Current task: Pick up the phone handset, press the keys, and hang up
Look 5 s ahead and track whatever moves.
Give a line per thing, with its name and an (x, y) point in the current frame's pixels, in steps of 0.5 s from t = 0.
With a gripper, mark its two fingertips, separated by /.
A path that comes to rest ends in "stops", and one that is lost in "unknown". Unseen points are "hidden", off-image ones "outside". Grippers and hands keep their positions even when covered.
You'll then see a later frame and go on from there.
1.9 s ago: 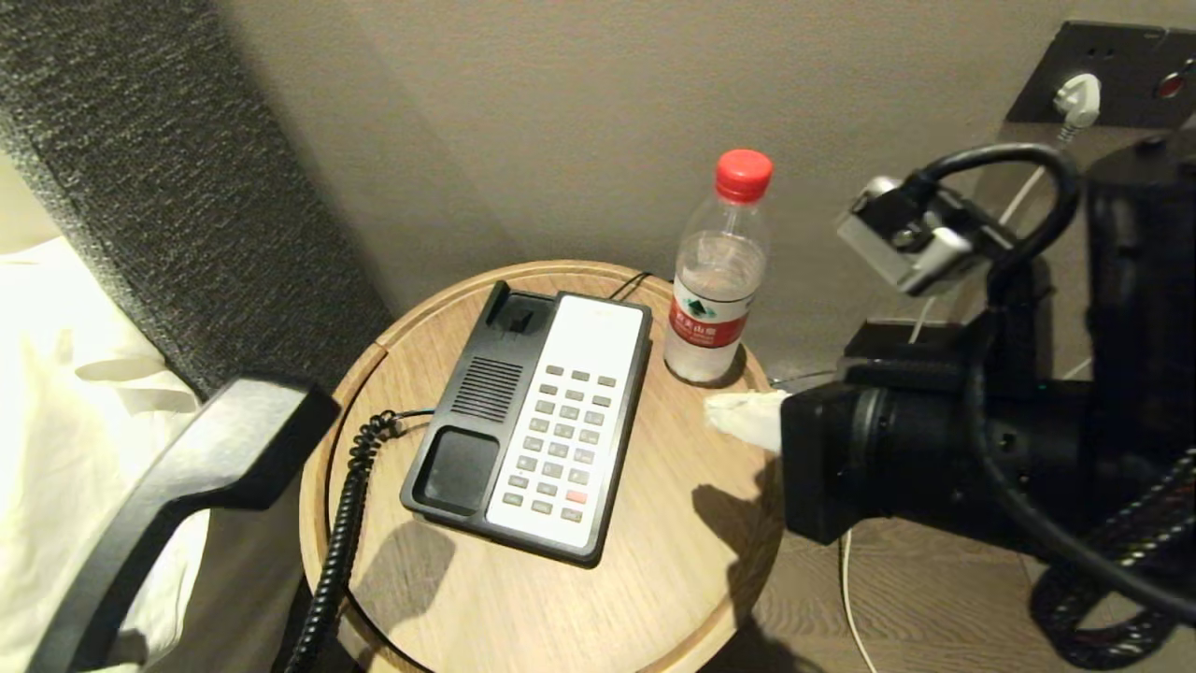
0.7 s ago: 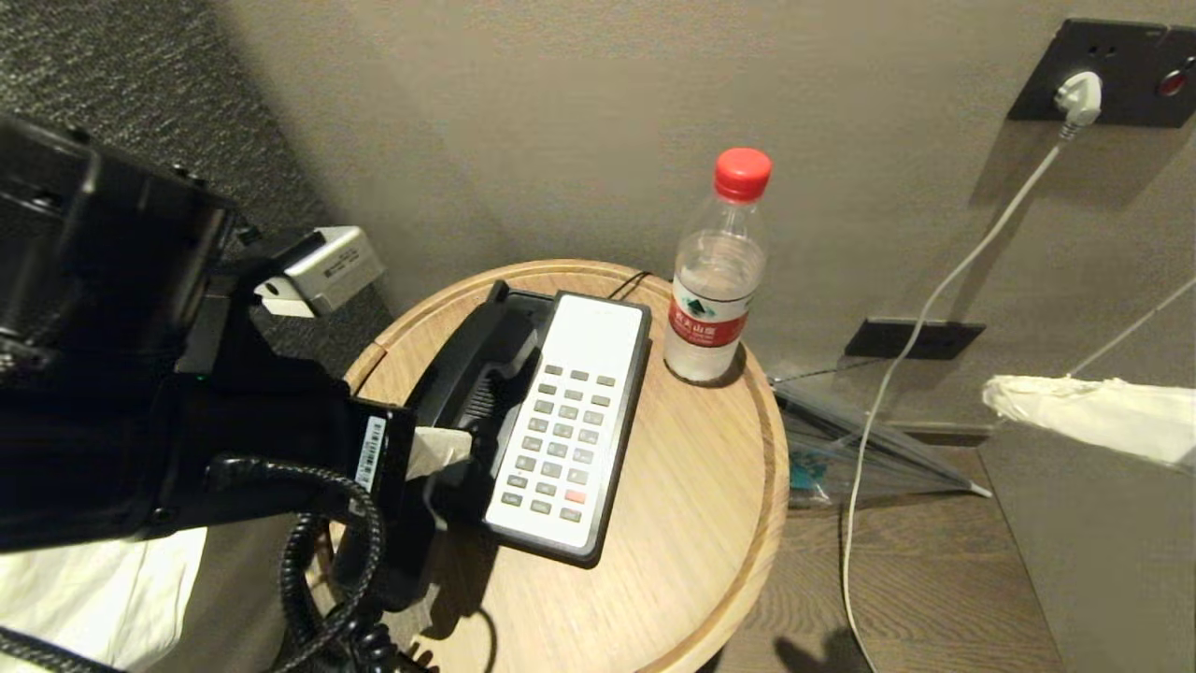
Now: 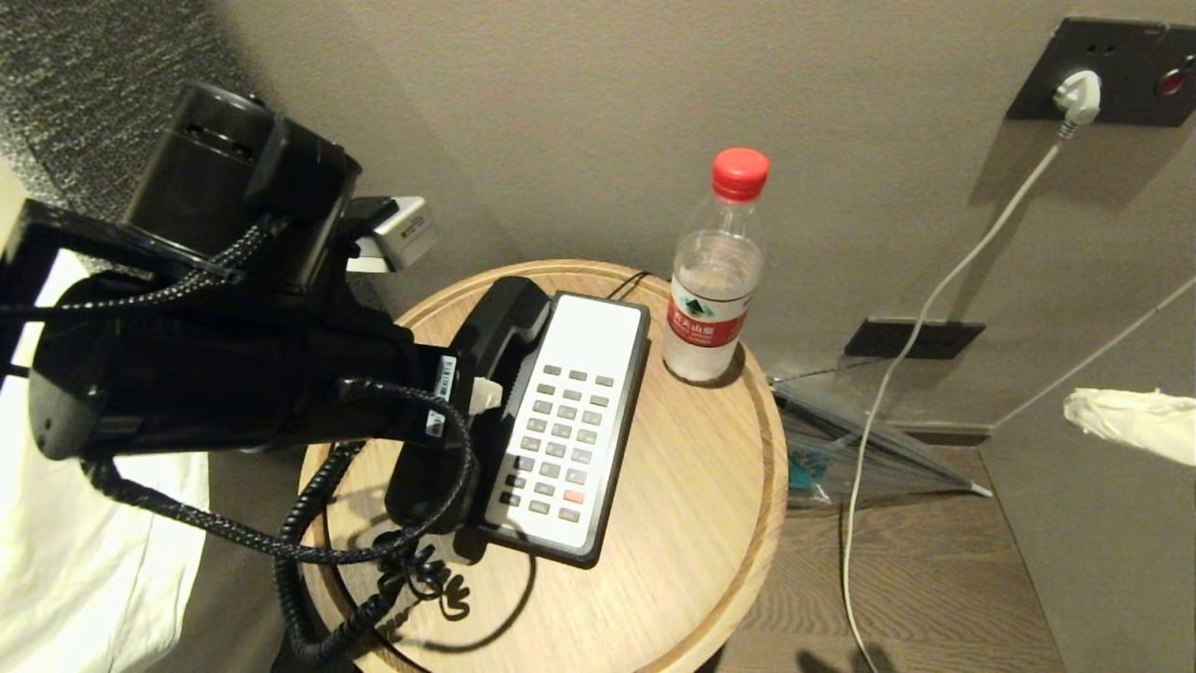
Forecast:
robot's left gripper: (449, 384)/(491, 392) (447, 383)/(488, 390) (450, 378)/(491, 385) (447, 388)/(489, 396) (444, 403)/(486, 412) (450, 395)/(491, 403) (463, 387)/(503, 395) (464, 389)/(504, 398) (455, 386)/(518, 399) (432, 373)/(524, 389) (400, 346)/(467, 353)
robot's right gripper: (1069, 404)/(1071, 403) (1072, 405)/(1073, 404) (1073, 407)/(1074, 406) (1078, 413)/(1078, 412) (1079, 413)/(1080, 412) (1079, 429)/(1080, 428) (1079, 442)/(1080, 440) (1077, 451)/(1078, 450) (1080, 465)/(1081, 464) (1075, 475)/(1076, 473) (1021, 466)/(1023, 465)

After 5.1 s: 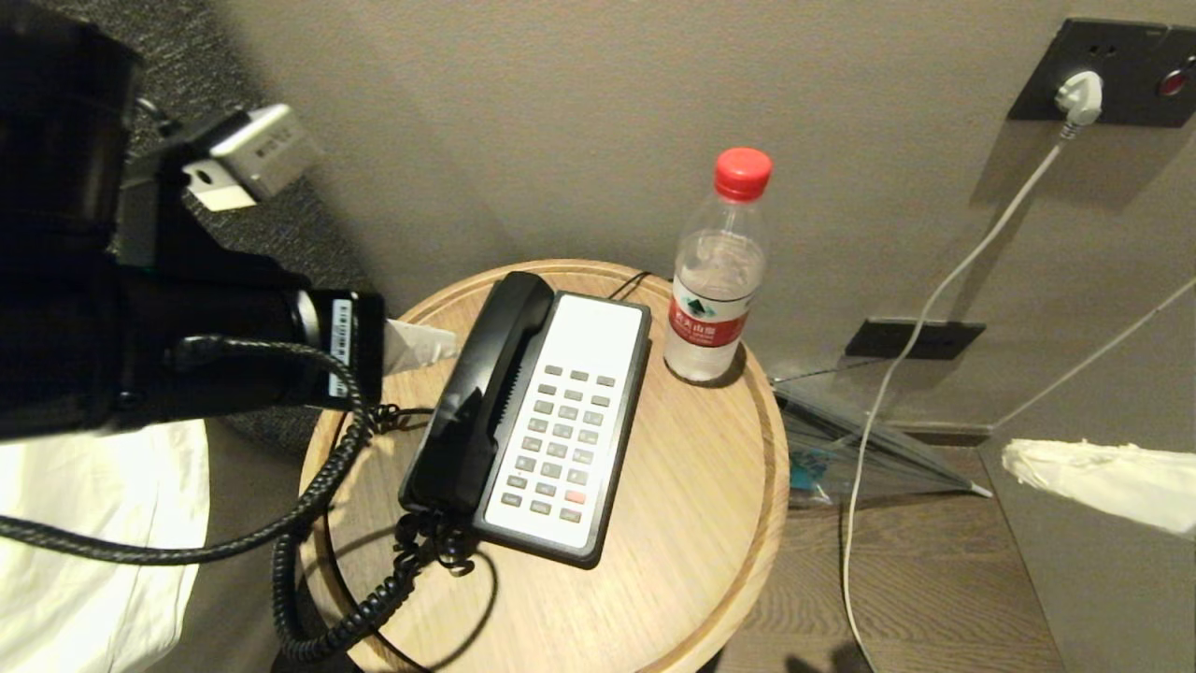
robot's left gripper: (391, 338)/(452, 342) (273, 307)/(278, 305) (144, 274)/(147, 272) outside outside outside outside outside outside outside outside
robot's right gripper: (1006, 455)/(1008, 454) (793, 388)/(796, 387) (657, 468)/(659, 467) (604, 510)/(606, 508) (592, 529)/(595, 528) (577, 527)/(579, 525) (579, 511)/(582, 509) (590, 500)/(592, 499) (626, 451)/(629, 449) (697, 393)/(700, 392) (791, 375)/(794, 375)

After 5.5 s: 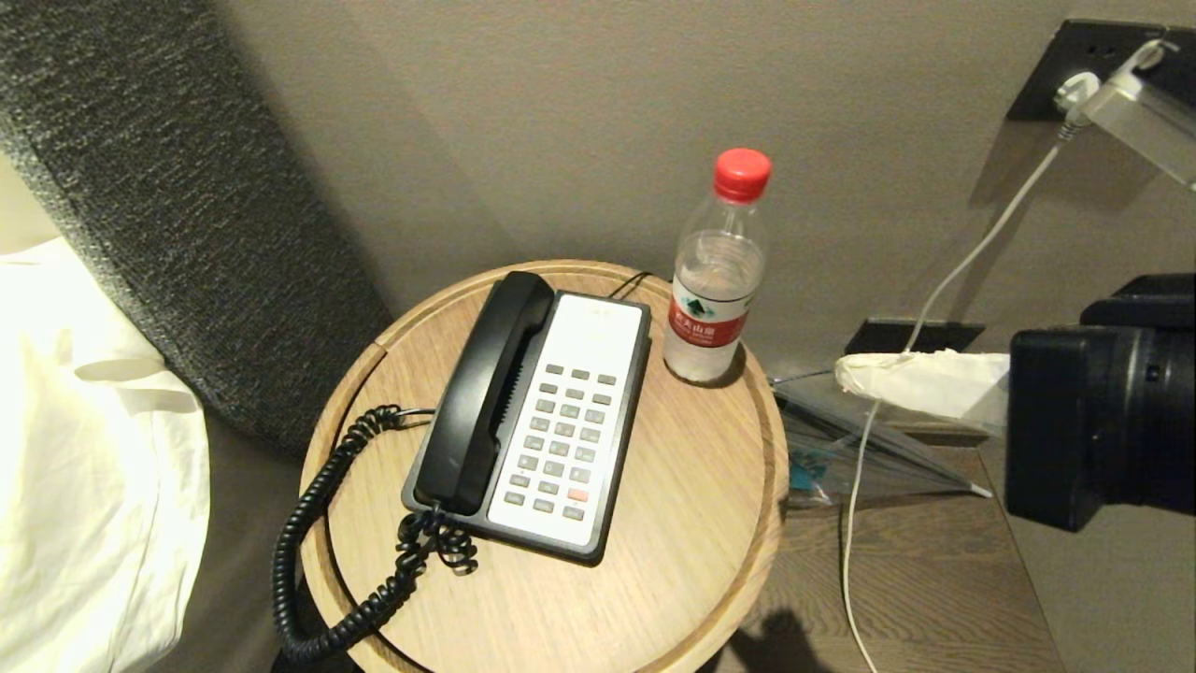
robot's right gripper: (843, 370)/(845, 369) (882, 379)/(884, 379) (942, 422)/(945, 421) (1128, 511)/(1129, 509) outside (1066, 442)/(1069, 443) (963, 459)/(966, 459) (955, 491)/(959, 491) (1162, 554)/(1166, 555) outside outside

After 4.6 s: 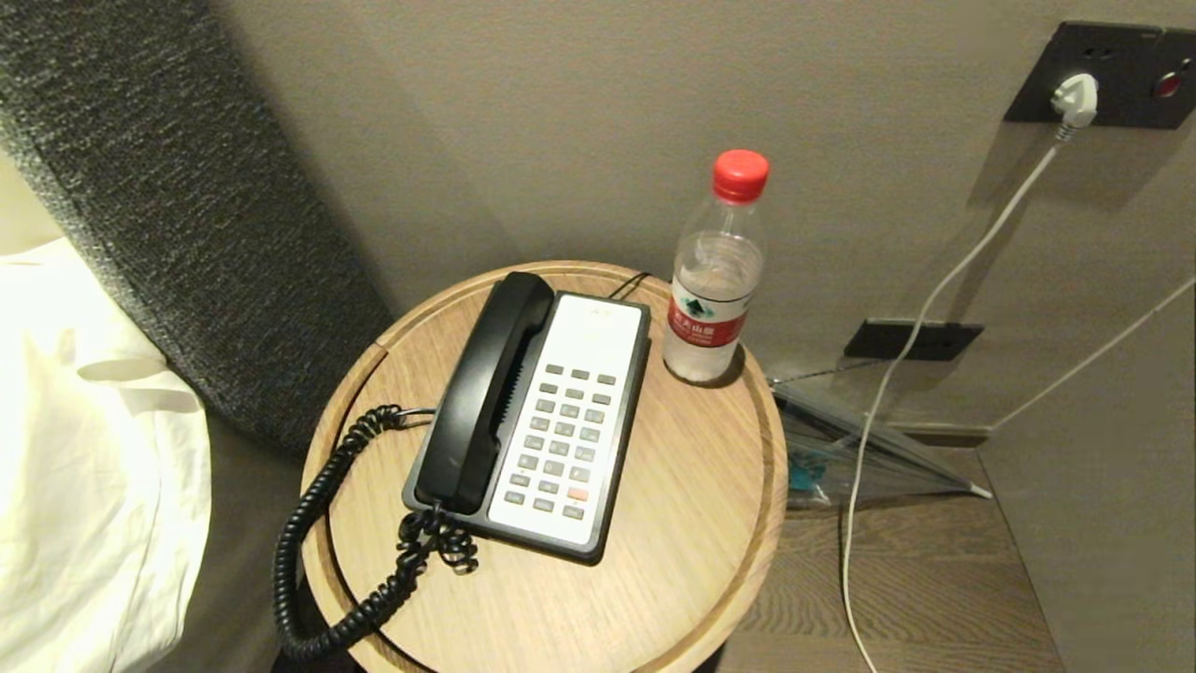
black phone handset: (478, 393) (478, 393) (478, 393) (478, 393) (478, 393) (482, 393) (497, 397) (509, 405) (515, 413) (521, 421) (525, 426)

